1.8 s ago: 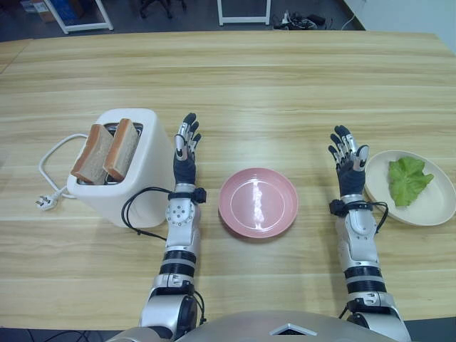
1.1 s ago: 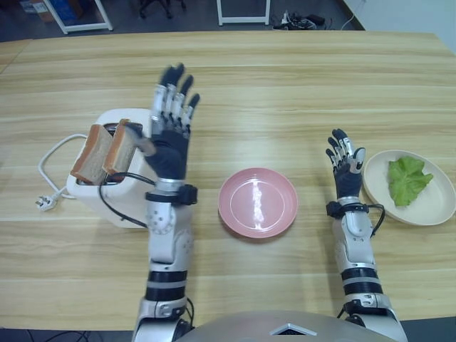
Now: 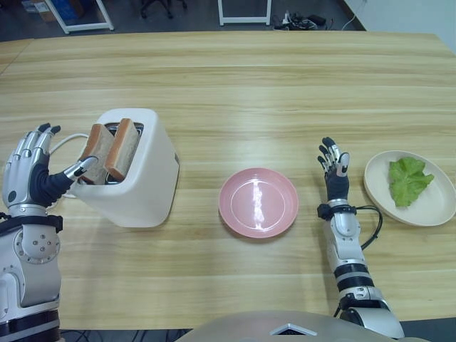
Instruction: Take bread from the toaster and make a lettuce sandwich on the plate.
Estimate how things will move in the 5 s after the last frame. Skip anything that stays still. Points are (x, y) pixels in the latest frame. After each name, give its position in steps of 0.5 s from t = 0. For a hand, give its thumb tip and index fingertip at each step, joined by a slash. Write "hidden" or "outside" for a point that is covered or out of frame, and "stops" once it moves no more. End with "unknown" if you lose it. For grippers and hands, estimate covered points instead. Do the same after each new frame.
bread slice: (95, 157) (95, 157) (72, 125) (91, 121) (172, 159) (252, 198) (268, 206) stops
left robot hand: (95, 160)/(58, 128) (94, 170)/(80, 154) (56, 133)/(41, 117) (67, 123)/(54, 108) (154, 154)/(146, 140) (241, 185)/(239, 172) (244, 184)/(246, 166) (227, 175)/(232, 149) (209, 167)/(217, 133) (209, 169)/(217, 135) (209, 170)/(217, 138)
right robot hand: (345, 155)/(328, 139) (345, 155)/(328, 139) (343, 155)/(327, 142) (341, 156)/(326, 144) (340, 156)/(324, 144) (338, 157)/(323, 145) (352, 162)/(351, 149) (369, 169)/(386, 155) (387, 176)/(420, 160) (389, 175)/(419, 157) (391, 173)/(418, 155)

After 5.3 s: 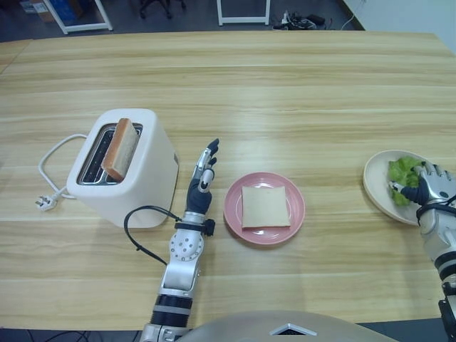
bread slice: (123, 150) (123, 150) (123, 150) (123, 150) (123, 150) (123, 150) (123, 150) (123, 150) (81, 117) (40, 83) (80, 76)
green lettuce leaf: (408, 180) (369, 167) (310, 149) (265, 179) (261, 198) (264, 202) stops
left robot hand: (209, 172)/(217, 140) (213, 171)/(220, 140) (217, 169)/(224, 140) (220, 165)/(228, 136) (219, 163)/(226, 134) (176, 165)/(181, 110) (32, 173)/(26, 29) (122, 173)/(81, 141) outside outside outside
right robot hand: (390, 184)/(414, 168) (361, 176)/(371, 161) (314, 160)/(317, 142) (274, 193)/(274, 175) (271, 209)/(267, 188) (291, 196)/(279, 162) (352, 156)/(322, 127) (344, 162)/(320, 133) (340, 164)/(320, 135) (335, 166)/(319, 137) (342, 163)/(327, 136)

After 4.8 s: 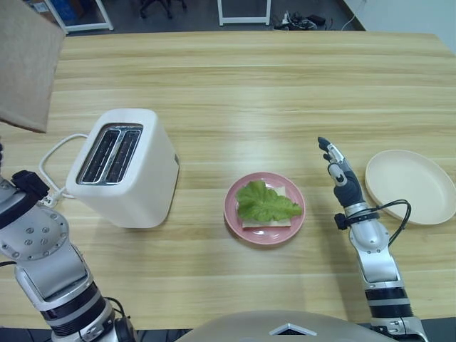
bread slice: (266, 207) (266, 207) (266, 207) (265, 207) (264, 207) (259, 207) (250, 207) (246, 208) (256, 214) (256, 210) (257, 188)
bread slice: (16, 63) (176, 95) (268, 185) (266, 191) (264, 196) (259, 198) (250, 199) (247, 201) (258, 204) (258, 200) (260, 179)
green lettuce leaf: (265, 202) (265, 202) (265, 202) (265, 203) (264, 203) (259, 203) (250, 204) (247, 205) (256, 210) (257, 206) (258, 185)
pink plate: (265, 208) (265, 208) (265, 208) (264, 208) (263, 208) (258, 208) (251, 208) (247, 208) (256, 214) (256, 210) (257, 188)
left robot hand: outside (141, 84)/(109, 92) (259, 168)/(246, 161) (258, 175)/(246, 167) (257, 180)/(245, 172) (255, 182)/(242, 169) (253, 182)/(238, 157) (244, 172)/(222, 122) (208, 188)/(182, 133) (192, 233)/(198, 223) (213, 221)/(216, 211)
right robot hand: (333, 167)/(319, 139) (355, 155)/(340, 130) (372, 152)/(355, 133) (354, 161)/(341, 137) (314, 192)/(308, 156) (266, 235)/(264, 185) (253, 242)/(249, 196) (251, 244)/(245, 195) (287, 242)/(278, 183) (321, 263)/(314, 252) (298, 235)/(297, 224)

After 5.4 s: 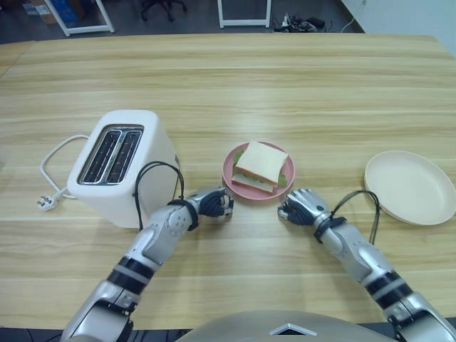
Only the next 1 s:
left robot hand: (229, 212)/(231, 202) (177, 120)/(206, 84) (197, 134)/(201, 117)
right robot hand: (280, 212)/(283, 202) (370, 140)/(343, 110) (330, 151)/(326, 130)

